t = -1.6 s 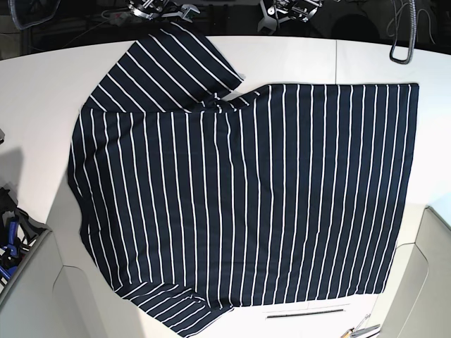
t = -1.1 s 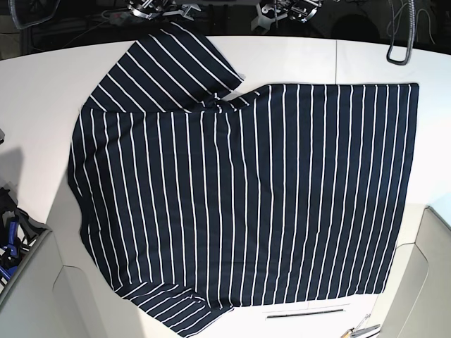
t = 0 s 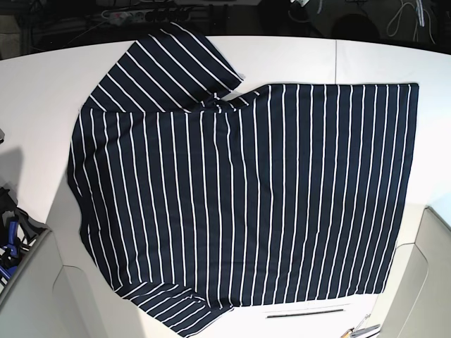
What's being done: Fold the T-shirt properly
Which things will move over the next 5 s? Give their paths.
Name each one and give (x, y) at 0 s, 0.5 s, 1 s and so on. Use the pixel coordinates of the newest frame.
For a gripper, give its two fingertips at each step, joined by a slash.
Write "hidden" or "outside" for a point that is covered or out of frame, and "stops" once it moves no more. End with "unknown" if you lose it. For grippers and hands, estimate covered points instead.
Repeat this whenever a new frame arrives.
robot's left gripper: outside outside outside outside (413, 29)/(402, 26) (421, 48)/(404, 43) (424, 56)/(404, 50) (437, 81)/(413, 73) (438, 87)/(417, 85) (425, 92)/(405, 91) (425, 94)/(404, 92)
robot's right gripper: outside outside outside (141, 7)/(137, 10) (101, 57)/(80, 65) (94, 62)/(76, 66) (124, 53)/(106, 57) (131, 56)/(114, 59) (134, 54)/(117, 58) (134, 54)/(117, 57) (140, 50)/(123, 54)

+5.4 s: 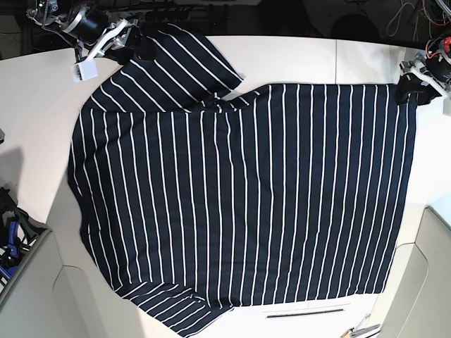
navy white-striped T-shirt: (234, 189) (234, 189) (234, 189) (234, 200) (233, 211) (234, 227) (235, 230) stops
robot's left gripper: (413, 103)/(393, 100) (402, 99)/(390, 97) (393, 99)/(392, 98) (413, 118)/(411, 118) (422, 164)/(420, 163) (408, 189)/(407, 189) (403, 201)/(401, 201) (405, 193)/(394, 195) (424, 175)/(412, 182) (416, 166)/(404, 174) (412, 170)/(399, 178)
robot's right gripper: (152, 50)/(136, 53) (152, 60)/(136, 63) (144, 58)/(143, 58) (137, 80)/(137, 80) (108, 146)/(107, 146) (108, 217)/(108, 217) (114, 218)/(114, 218) (115, 215)/(99, 210) (67, 183)/(55, 174) (85, 166)/(72, 158) (102, 172)/(90, 165)

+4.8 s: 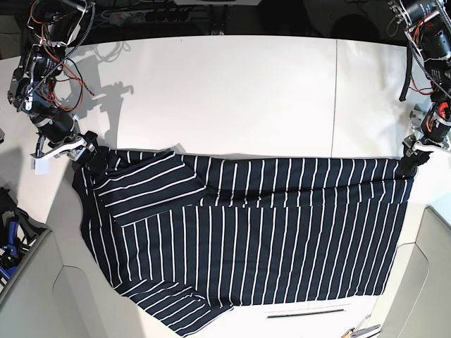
navy white-striped T-shirt: (235, 230) (235, 230) (234, 230) (233, 223) (229, 195) (224, 166) (220, 151) (218, 147) stops
robot's left gripper: (415, 167)/(402, 175) (402, 180)/(390, 187) (392, 183)/(391, 184) (396, 173)/(395, 174) (411, 141)/(410, 142) (402, 108)/(401, 108) (396, 87)/(394, 87) (425, 92)/(414, 92) outside/(446, 120) (436, 144)/(419, 144) (423, 182)/(405, 185)
robot's right gripper: (102, 171)/(89, 163) (101, 170)/(92, 165) (98, 177)/(97, 177) (92, 164)/(91, 164) (73, 132)/(72, 132) (57, 93)/(56, 92) (51, 77)/(50, 77) (37, 89)/(23, 85) (12, 176)/outside (51, 221)/(37, 214) (65, 209)/(50, 202)

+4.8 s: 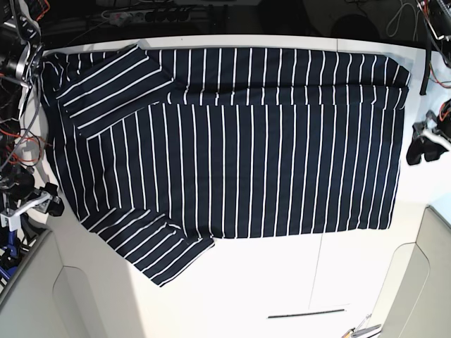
navy white-striped T-shirt: (218, 147) (218, 147) (218, 147) (218, 147) (217, 147) (217, 147) (216, 145) (216, 143) (214, 136) (211, 124) (205, 112)
robot's left gripper: (425, 163)/(407, 165) (414, 201)/(396, 206) (408, 198)/(391, 206) (391, 204)/(374, 212) (385, 206)/(371, 213) (373, 221)/(372, 222) (378, 226)/(377, 226) (397, 221)/(396, 221) (402, 217)/(402, 217) (409, 190)/(409, 190) (411, 148)/(411, 148)
robot's right gripper: (62, 217)/(47, 211) (66, 207)/(52, 200) (67, 209)/(53, 202) (97, 216)/(84, 208) (107, 217)/(93, 210) (103, 210)/(102, 209) (96, 218)/(95, 218) (81, 226)/(80, 226) (84, 207)/(82, 207) (74, 178)/(72, 178) (63, 148)/(62, 148)

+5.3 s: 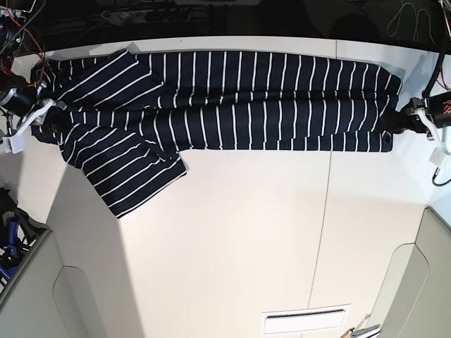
navy white-striped T-shirt: (203, 108) (203, 108) (203, 108) (203, 108) (203, 108) (205, 107) (208, 105) (211, 103) stops
robot's right gripper: (69, 133)/(67, 133) (64, 136)/(51, 132) (45, 177)/(32, 173) (93, 190)/(78, 186) (119, 190)/(104, 186) (113, 191)/(112, 190) (79, 173)/(78, 174) (69, 127)/(68, 128) (80, 103)/(79, 103) (41, 103)/(34, 103) (27, 134)/(26, 134)

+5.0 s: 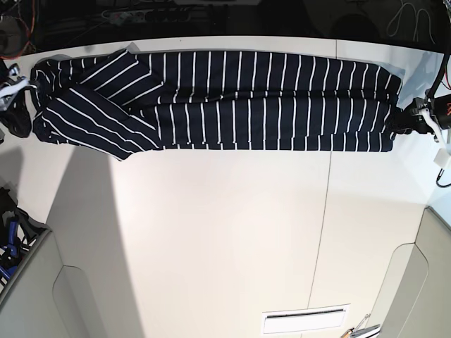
navy white-striped T-shirt: (211, 102) (211, 102) (211, 102) (211, 102) (213, 102) (220, 104) (244, 116) (257, 123) (244, 120) (232, 117) (222, 115)
robot's left gripper: (397, 129)/(390, 127) (399, 130)/(388, 127) (411, 125)/(393, 123) (396, 116)/(379, 116) (390, 114)/(374, 114) (387, 116)/(385, 116) (417, 162)/(415, 162) (411, 177)/(409, 176) (311, 143)/(309, 141) (269, 138)/(256, 123) (254, 141)/(237, 122)
robot's right gripper: (27, 134)/(26, 134) (68, 115)/(67, 115) (69, 118)/(69, 118) (70, 119)/(70, 119) (71, 120)/(71, 120) (70, 123)/(70, 123) (49, 137)/(49, 137) (49, 135)/(49, 135) (49, 135)/(49, 135) (51, 134)/(49, 134) (89, 121)/(72, 119)

